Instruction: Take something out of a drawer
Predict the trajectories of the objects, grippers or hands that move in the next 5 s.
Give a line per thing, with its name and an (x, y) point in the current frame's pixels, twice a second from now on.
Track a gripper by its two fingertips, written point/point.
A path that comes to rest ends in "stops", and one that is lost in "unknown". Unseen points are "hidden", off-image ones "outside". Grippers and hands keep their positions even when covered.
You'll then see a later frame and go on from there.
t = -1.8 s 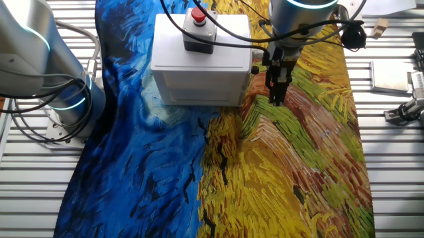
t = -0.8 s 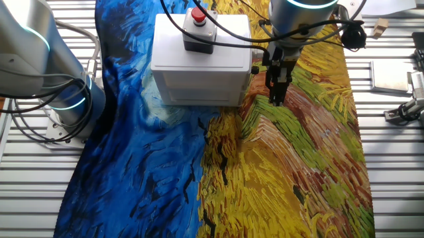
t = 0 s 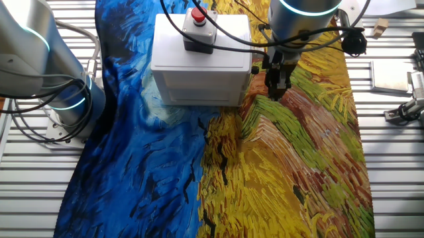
gripper: (269, 74)/(272, 97) (270, 83)/(271, 90) (270, 86)/(270, 86) (270, 86)/(270, 86) (270, 86)/(270, 86) (269, 86)/(269, 86) (270, 90)/(270, 90) (269, 93)/(269, 93) (274, 81)/(274, 81) (276, 59)/(276, 59) (276, 49)/(276, 49)

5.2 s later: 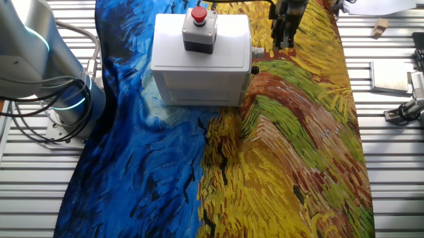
white plastic drawer: (209, 52) (209, 52) (209, 52) (209, 52) (209, 52) (209, 52) (209, 51) (210, 51) (211, 51) (215, 51) (219, 52)
gripper: (276, 49)/(276, 49) (276, 47)/(276, 51) (272, 45)/(273, 58) (267, 48)/(267, 61) (263, 49)/(264, 61) (262, 48)/(262, 60) (260, 49)/(261, 60) (262, 51)/(262, 58) (263, 51)/(263, 58) (267, 51)/(267, 58) (270, 51)/(270, 59)

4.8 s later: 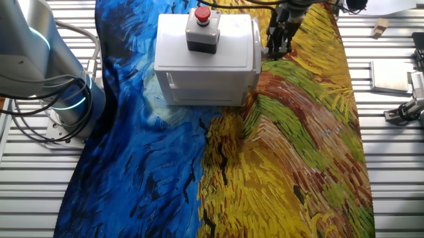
white plastic drawer: (218, 52) (220, 52) (223, 52) (227, 52) (231, 52) (232, 52) (234, 52) (238, 52) stops
gripper: (269, 51)/(270, 59) (271, 51)/(271, 59) (274, 52)/(274, 59) (278, 52)/(278, 59) (281, 51)/(281, 59) (281, 52)/(282, 59) (284, 51)/(285, 58) (286, 50)/(287, 58) stops

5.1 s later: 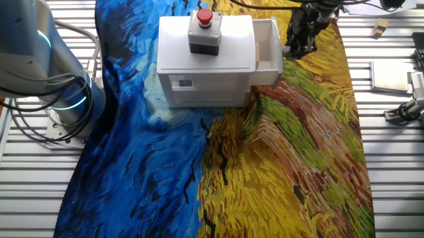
white plastic drawer: (240, 52) (240, 52) (240, 52) (240, 52) (240, 52) (247, 52) (252, 52) (262, 52) (265, 52) (269, 52) (273, 52)
white plastic cabinet: (206, 61) (207, 61) (207, 61) (207, 61) (207, 61) (211, 61) (213, 61) (221, 61) (223, 61) stops
red emergency stop button box: (205, 32) (205, 32) (205, 32) (205, 32) (205, 32) (210, 32) (212, 32) (220, 32) (222, 32) (224, 32) (226, 32)
wooden block: (248, 55) (248, 55) (248, 55) (248, 55) (248, 55) (255, 55) (260, 55) (269, 55) (272, 55) (276, 54) (279, 54)
gripper: (287, 50)/(289, 57) (287, 50)/(289, 57) (287, 50)/(289, 57) (288, 50)/(289, 57) (288, 50)/(289, 57) (296, 50)/(297, 57) (301, 50)/(302, 57) (309, 49)/(311, 56) (313, 49)/(315, 56) (317, 48)/(318, 56) (320, 48)/(321, 55)

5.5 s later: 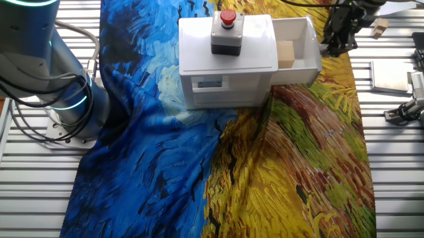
gripper: (322, 48)/(324, 55) (325, 47)/(327, 55) (325, 47)/(327, 55) (325, 46)/(327, 55) (326, 34)/(332, 53) (317, 24)/(322, 37) (300, 22)/(308, 42) (296, 24)/(305, 45) (288, 27)/(300, 52) (281, 33)/(291, 58) (283, 37)/(291, 62)

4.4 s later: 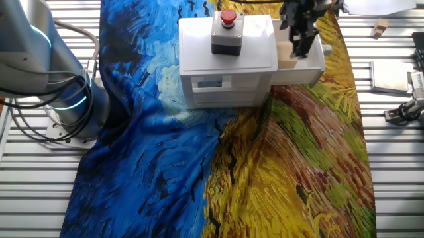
wooden block: (285, 55) (285, 55) (285, 55) (285, 55) (285, 54) (286, 52) (288, 48) (289, 45) (291, 42) stops
gripper: (282, 31)/(292, 56) (283, 36)/(292, 61) (280, 38)/(287, 63) (279, 40)/(285, 65) (278, 44)/(284, 65) (280, 44)/(285, 61) (285, 37)/(291, 55) (284, 35)/(291, 53) (286, 28)/(295, 47) stops

